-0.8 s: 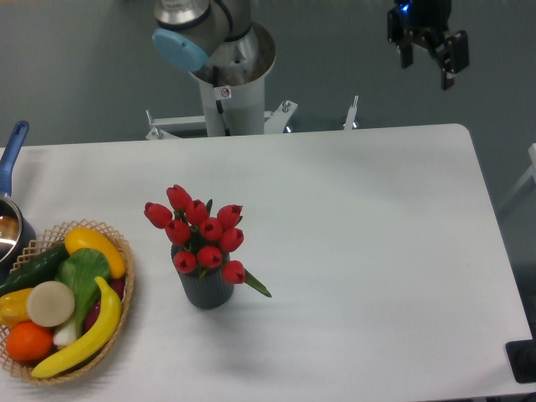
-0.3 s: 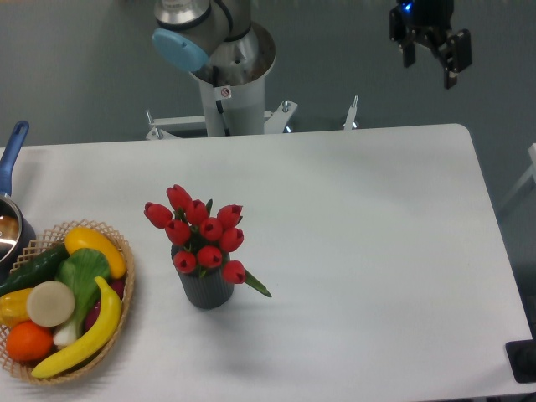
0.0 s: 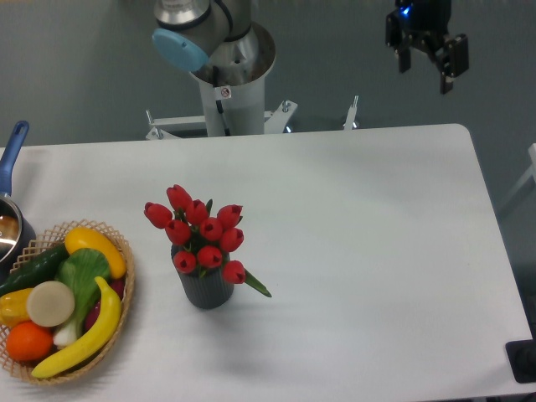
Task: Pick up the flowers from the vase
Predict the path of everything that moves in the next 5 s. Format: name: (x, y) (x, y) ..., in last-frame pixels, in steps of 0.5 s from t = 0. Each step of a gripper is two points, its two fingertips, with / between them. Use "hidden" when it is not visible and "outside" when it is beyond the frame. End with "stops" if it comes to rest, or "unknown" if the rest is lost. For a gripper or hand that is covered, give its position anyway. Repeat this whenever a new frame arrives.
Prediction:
red tulip bouquet: (203, 241) (203, 241) (203, 241) (202, 250) (200, 259) stops
dark grey ribbed vase: (203, 269) (203, 269) (203, 269) (203, 274) (203, 280) stops
gripper: (445, 88)/(407, 69) (419, 113)/(373, 100) (370, 151)/(322, 136) (389, 141)/(339, 128) (380, 159)/(330, 143) (342, 211)/(296, 188) (286, 243)/(248, 211) (262, 249)/(225, 214) (255, 260)/(219, 222) (240, 272)/(206, 232) (223, 278)/(192, 237)

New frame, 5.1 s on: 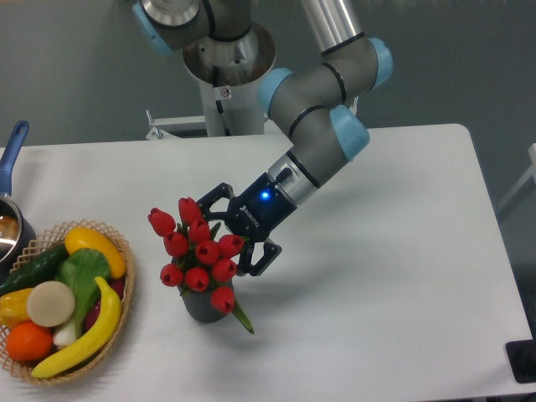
red tulip bouquet: (200, 260) (200, 260) (194, 257) (189, 254) (190, 250) (194, 243) (198, 236) (203, 217) (227, 189) (366, 145) (475, 110)
gripper: (222, 278)/(191, 237) (218, 278)/(188, 238) (207, 276)/(186, 247) (200, 272)/(186, 252) (199, 267)/(185, 249) (202, 261)/(187, 242) (207, 256)/(190, 237) (208, 240)/(188, 221) (218, 224)/(194, 204) (259, 189)/(230, 170) (482, 141)/(449, 133)

